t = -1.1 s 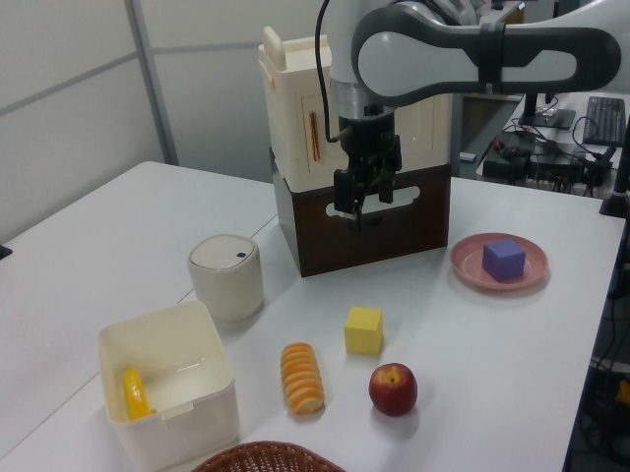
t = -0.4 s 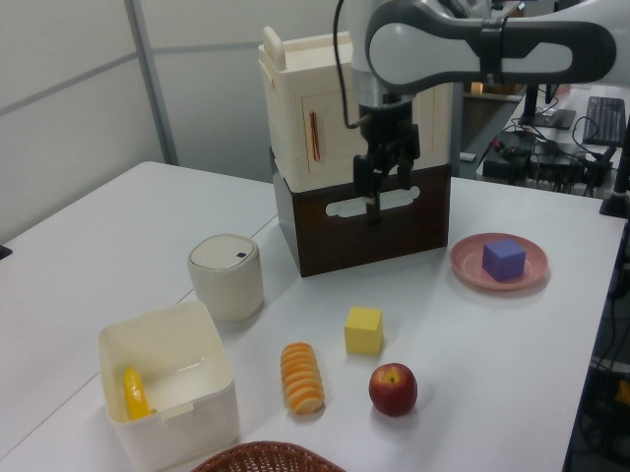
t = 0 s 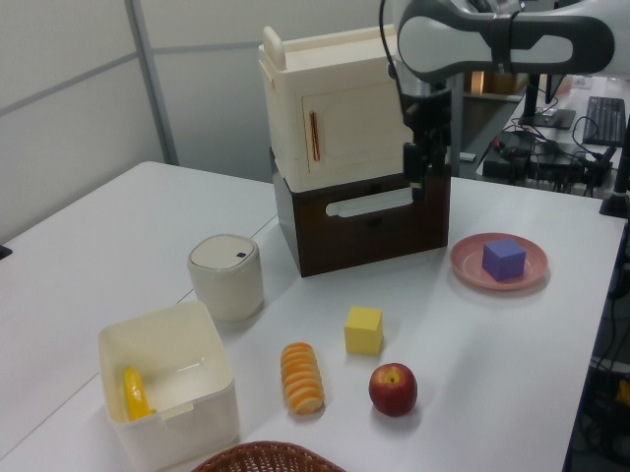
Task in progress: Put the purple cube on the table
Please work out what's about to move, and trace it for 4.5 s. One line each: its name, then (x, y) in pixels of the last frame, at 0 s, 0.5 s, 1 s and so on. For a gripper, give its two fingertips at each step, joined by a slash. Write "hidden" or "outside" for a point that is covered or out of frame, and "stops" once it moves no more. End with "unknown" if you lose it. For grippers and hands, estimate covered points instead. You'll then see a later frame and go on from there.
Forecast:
purple cube: (503, 260) (503, 260) (503, 260) (503, 260) (499, 257) (465, 246) (393, 271) (354, 298) (343, 380) (343, 380)
gripper: (437, 176)/(418, 199) (470, 191)/(469, 213) (487, 219)/(501, 239) (491, 238)/(507, 258) (498, 251)/(508, 263) (458, 237)/(464, 250) (393, 262)/(391, 278) (355, 279)/(349, 299) (336, 281)/(318, 312) (358, 227)/(330, 256)

